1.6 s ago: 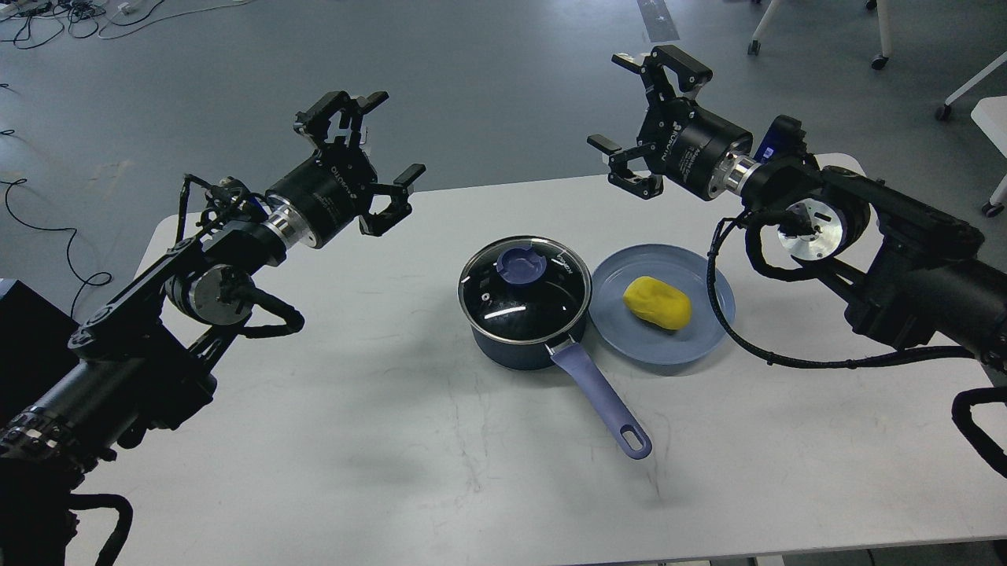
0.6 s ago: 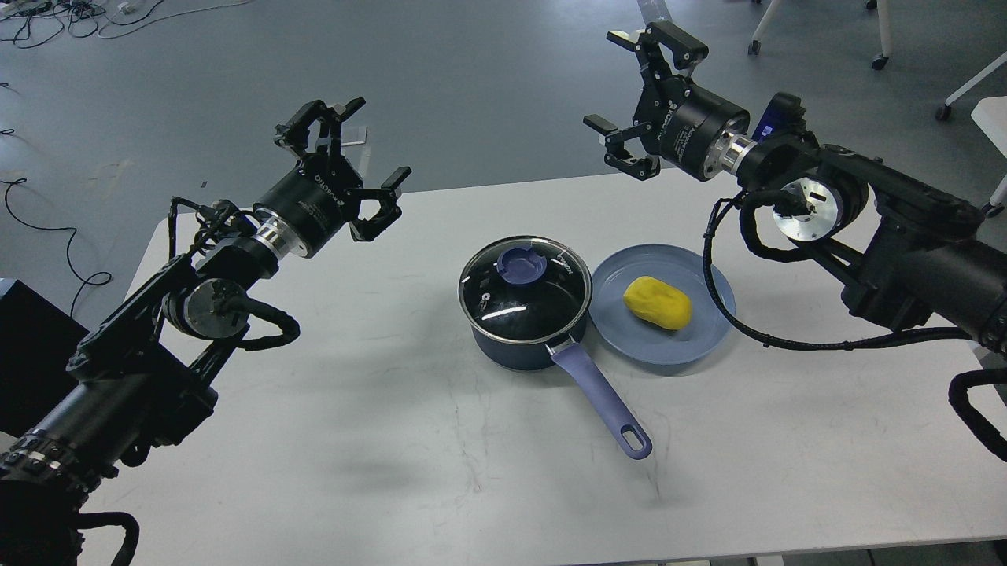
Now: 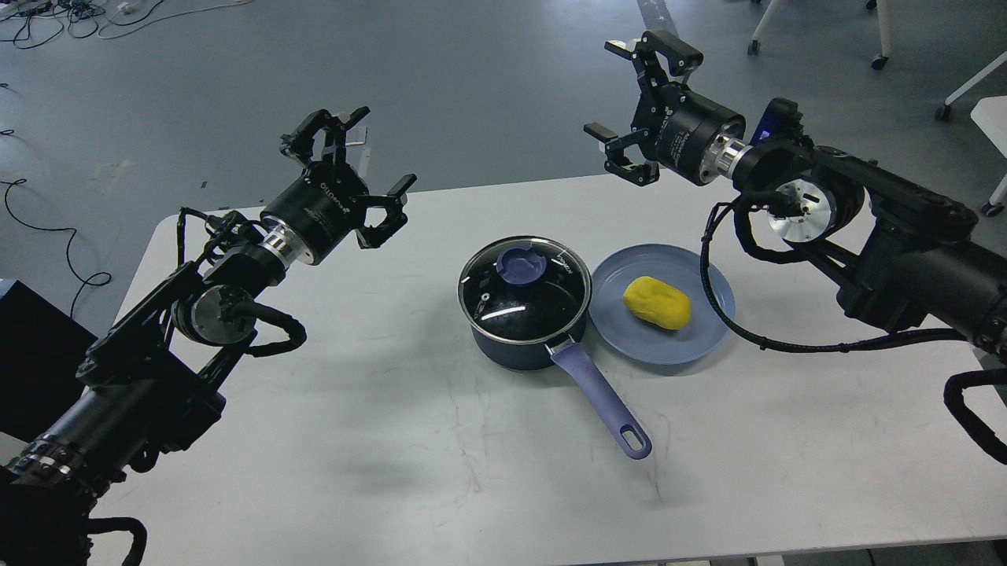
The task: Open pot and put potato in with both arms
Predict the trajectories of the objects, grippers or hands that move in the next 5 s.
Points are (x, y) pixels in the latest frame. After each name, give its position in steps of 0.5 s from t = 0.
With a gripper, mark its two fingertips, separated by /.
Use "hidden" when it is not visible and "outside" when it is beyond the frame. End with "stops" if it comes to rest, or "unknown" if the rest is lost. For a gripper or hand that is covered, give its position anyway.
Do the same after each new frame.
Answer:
robot's left gripper: (365, 107)/(411, 168) (353, 109)/(398, 169) (316, 26)/(320, 86) (431, 113)/(389, 117) (470, 184)/(424, 156) (506, 221)/(461, 183) (536, 267)/(495, 223) (550, 275)/(509, 230) (548, 279)/(507, 235) (546, 290)/(506, 245) (558, 293)/(517, 248)
robot's right gripper: (604, 45)/(583, 122) (605, 45)/(584, 121) (615, 44)/(592, 120) (646, 35)/(619, 110) (678, 47)/(650, 120) (721, 60)/(695, 131) (749, 55)/(721, 126) (749, 55)/(722, 126) (763, 52)/(735, 123) stops

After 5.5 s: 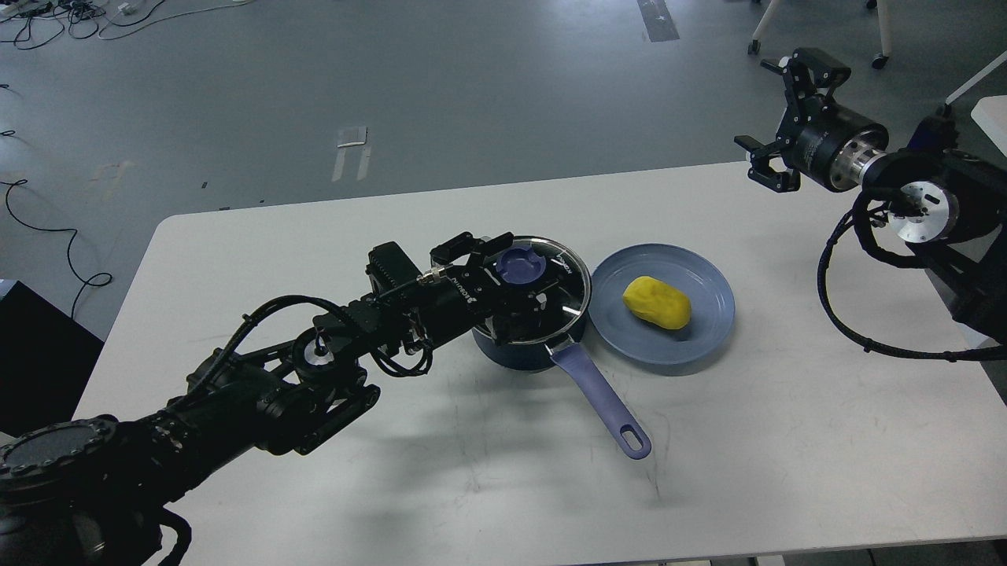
glass lid with blue knob: (524, 289) (526, 290) (528, 291) (529, 292) (527, 290) (518, 285) (482, 271) (399, 247) (354, 294) (344, 326) (341, 346)
robot's left gripper: (563, 291)/(523, 248) (563, 283)/(532, 249) (553, 267)/(547, 261) (545, 267)/(544, 266) (544, 264)/(544, 263) (534, 257)/(532, 255) (513, 247)/(511, 245) (397, 209)/(394, 207) (366, 268)/(363, 265) (358, 296)/(353, 294) (351, 322)/(344, 318)

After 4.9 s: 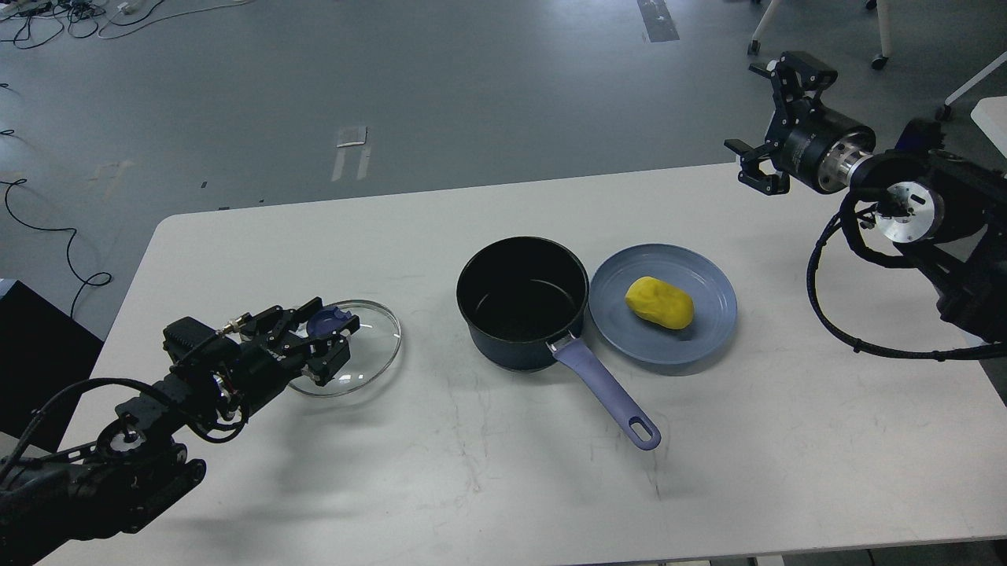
yellow potato: (659, 303) (659, 303) (659, 303) (659, 303) (659, 303) (659, 303) (659, 303) (659, 302) (649, 295) (600, 201) (532, 265)
robot's left gripper: (353, 315)/(347, 312) (365, 333)/(318, 316) (351, 282)/(304, 273) (278, 7)/(292, 71) (330, 54)/(372, 127) (325, 79)/(365, 148) (322, 92)/(362, 160) (317, 93)/(356, 161) (318, 93)/(357, 160) (327, 93)/(364, 161) (331, 91)/(368, 159)
robot's right gripper: (750, 66)/(725, 136) (751, 65)/(726, 135) (748, 55)/(723, 127) (724, 47)/(707, 120) (676, 68)/(687, 129) (636, 200)/(681, 180) (629, 284)/(665, 247) (634, 322)/(661, 291) (636, 306)/(642, 299) (572, 217)/(578, 208) (514, 290)/(545, 241)

